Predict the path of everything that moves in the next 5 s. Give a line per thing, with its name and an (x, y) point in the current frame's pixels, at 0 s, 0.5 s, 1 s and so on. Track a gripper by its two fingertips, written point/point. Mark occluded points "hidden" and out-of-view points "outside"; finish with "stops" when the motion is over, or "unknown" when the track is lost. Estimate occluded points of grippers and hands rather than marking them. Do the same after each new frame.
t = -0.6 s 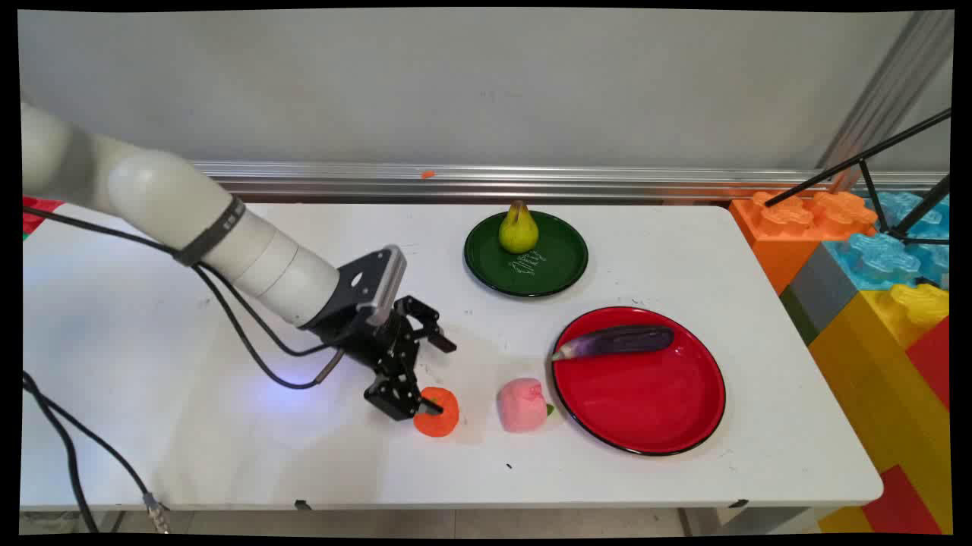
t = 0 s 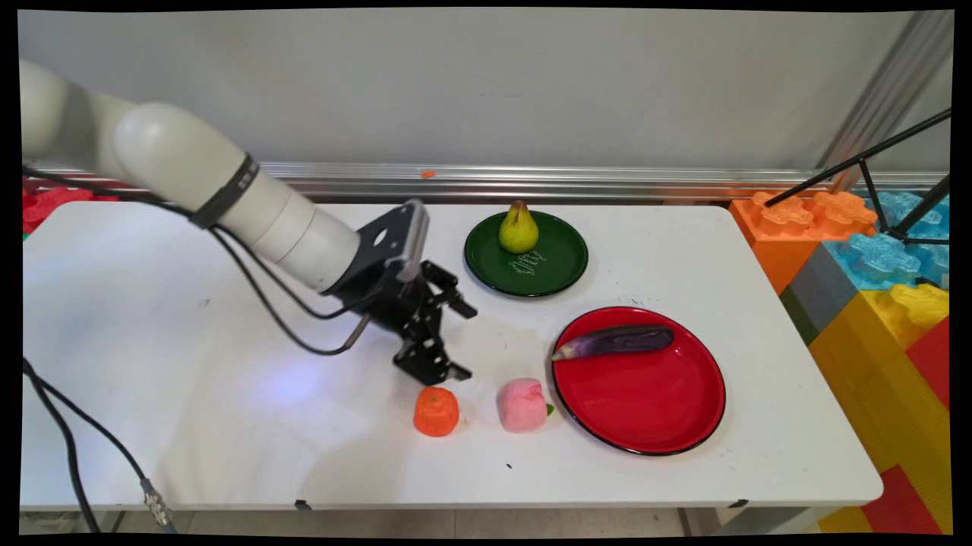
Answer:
black two-finger gripper: (468, 376)/(474, 314) (519, 344)/(516, 283) (569, 312)/(559, 252) (593, 317)/(577, 260) (616, 322)/(596, 267) (632, 334)/(609, 281) (636, 355)/(613, 300) (638, 366)/(615, 311) (634, 365)/(617, 322) (629, 355)/(620, 333) (632, 347)/(622, 324)

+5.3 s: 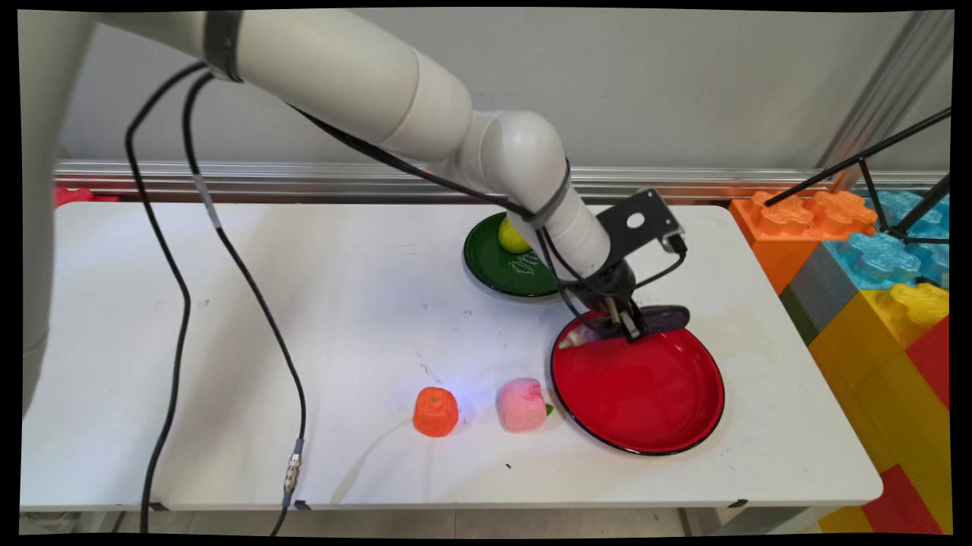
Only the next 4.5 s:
purple eggplant: (629, 323) (602, 307) (576, 291) (544, 280) (495, 293) (476, 307) (475, 317) (477, 325) (478, 330) (478, 334)
black two-finger gripper: (638, 335)/(627, 312) (611, 319)/(600, 296) (584, 303)/(573, 280) (551, 293)/(541, 269) (502, 307)/(493, 283) (485, 321)/(476, 297) (485, 331)/(474, 307) (486, 338)/(476, 314) (487, 344)/(476, 320) (488, 347)/(477, 323)

